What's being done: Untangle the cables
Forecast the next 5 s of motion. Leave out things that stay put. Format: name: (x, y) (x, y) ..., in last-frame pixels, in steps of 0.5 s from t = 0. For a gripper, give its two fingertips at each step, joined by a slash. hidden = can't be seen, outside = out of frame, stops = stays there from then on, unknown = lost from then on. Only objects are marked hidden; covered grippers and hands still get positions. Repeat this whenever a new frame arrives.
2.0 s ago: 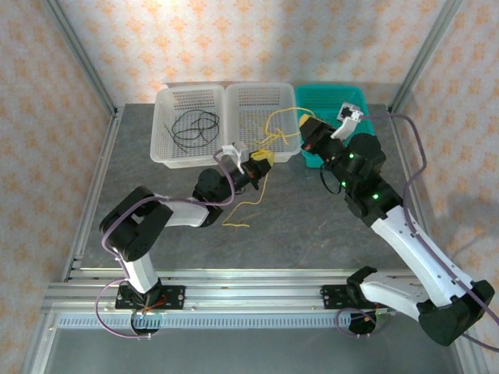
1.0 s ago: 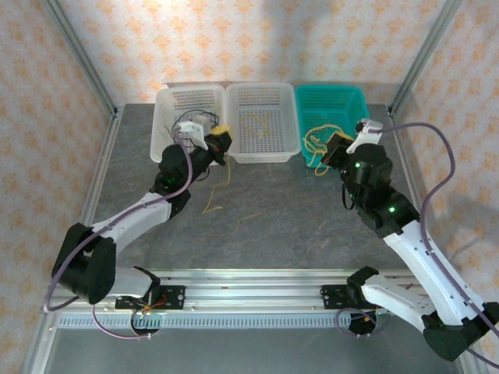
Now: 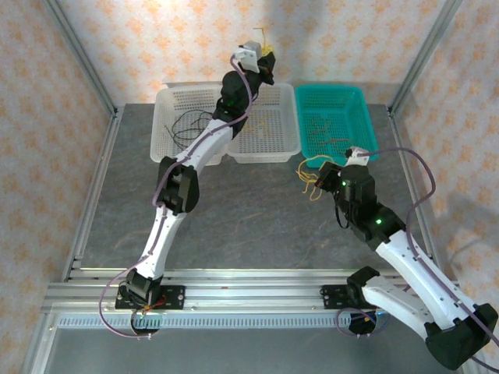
yellow cable: (264, 44) (261, 71) (258, 99) (255, 126) stops
yellow cable: (312, 169) (313, 165) (313, 160) (314, 156) (292, 160) (281, 163) (280, 159) (284, 153) (287, 152) (284, 150) (281, 125)
yellow cable: (310, 183) (311, 179) (312, 175) (313, 171) (291, 174) (280, 176) (277, 170) (281, 165) (288, 184) (303, 232) (305, 234)
robot's left gripper: (269, 46)/(269, 46) (259, 77)/(264, 77) (247, 93)/(272, 94) (239, 117)/(261, 129) (247, 151)/(261, 169) (265, 155)/(276, 168) (271, 159)/(271, 159) (275, 155)/(275, 155) (264, 153)/(264, 153) (249, 153)/(249, 153) (242, 144)/(267, 158)
robot's right gripper: (327, 163)/(327, 163) (329, 164)/(329, 164) (332, 165)/(332, 165) (329, 149)/(329, 149) (300, 148)/(300, 148) (284, 157)/(284, 157) (280, 162)/(290, 158) (291, 150)/(295, 149) (314, 148)/(314, 148) (305, 148)/(305, 148) (308, 128)/(308, 128)

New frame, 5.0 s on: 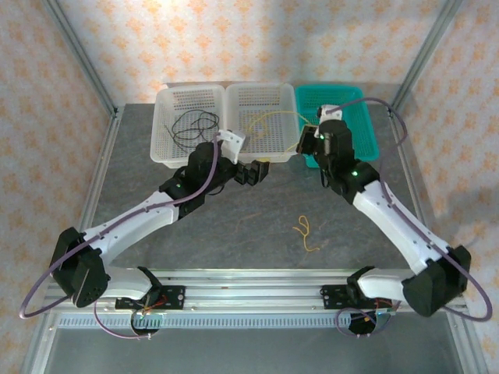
yellow cable: (281, 125) (278, 123) (275, 121) (273, 119) (266, 126) stops
yellow cable: (305, 234) (305, 234) (305, 234) (305, 234) (305, 234) (305, 234) (305, 234) (300, 218) (294, 190) (290, 175) (288, 171)
robot's left gripper: (242, 145)/(267, 158) (207, 162)/(233, 164) (204, 169)/(229, 169) (222, 177)/(247, 179) (253, 196)/(275, 200) (251, 209)/(272, 211) (251, 208)/(272, 209) (252, 204)/(272, 206) (260, 187)/(271, 195) (274, 183)/(282, 198) (264, 166)/(273, 180)
robot's right gripper: (308, 128)/(308, 128) (293, 105)/(293, 105) (280, 113)/(285, 115) (290, 123)/(301, 125) (302, 184)/(314, 186) (300, 212)/(313, 215) (304, 220)/(311, 221) (306, 205)/(306, 205) (299, 181)/(299, 181) (302, 164)/(302, 164) (296, 167)/(296, 167)

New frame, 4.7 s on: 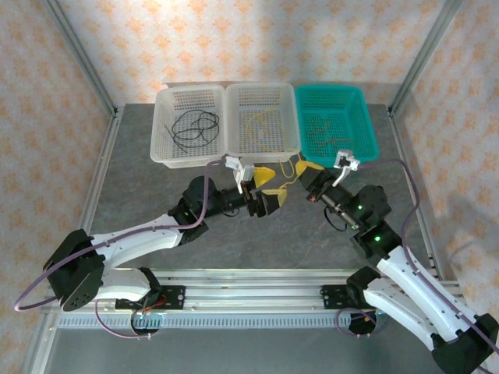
yellow cable: (289, 170) (288, 172) (286, 175) (279, 156) (273, 130) (269, 118) (268, 120) (266, 122) (264, 124) (264, 126) (262, 129)
robot's left gripper: (275, 173)/(286, 191) (270, 169)/(276, 183) (279, 169)/(279, 169) (244, 147)/(244, 147) (207, 141)/(227, 142) (199, 151)/(219, 150) (212, 143)/(231, 142) (219, 139)/(237, 138) (214, 140)/(231, 139) (212, 143)/(229, 141) (210, 150)/(228, 148)
robot's right gripper: (299, 163)/(299, 163) (295, 168)/(295, 168) (292, 171)/(292, 171) (299, 164)/(299, 164) (290, 115)/(290, 115) (269, 106)/(273, 107) (284, 80)/(295, 84) (277, 95)/(286, 98) (270, 98)/(279, 101) (265, 107)/(269, 107) (267, 114)/(270, 115)

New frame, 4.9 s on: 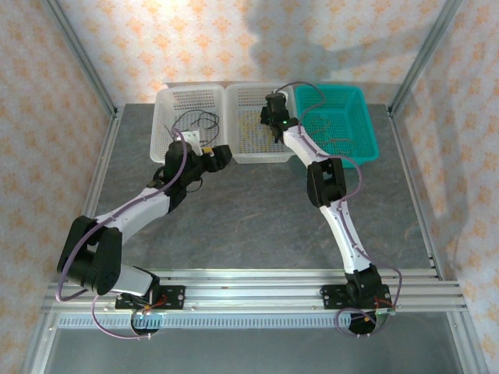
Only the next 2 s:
robot's left gripper: (211, 149)/(228, 147) (199, 148)/(219, 146) (156, 167)/(183, 162) (132, 194)/(161, 184) (141, 189)/(171, 185)
robot's right gripper: (267, 113)/(270, 114) (260, 109)/(269, 111) (274, 94)/(301, 96) (340, 171)/(367, 180) (336, 178)/(363, 184)

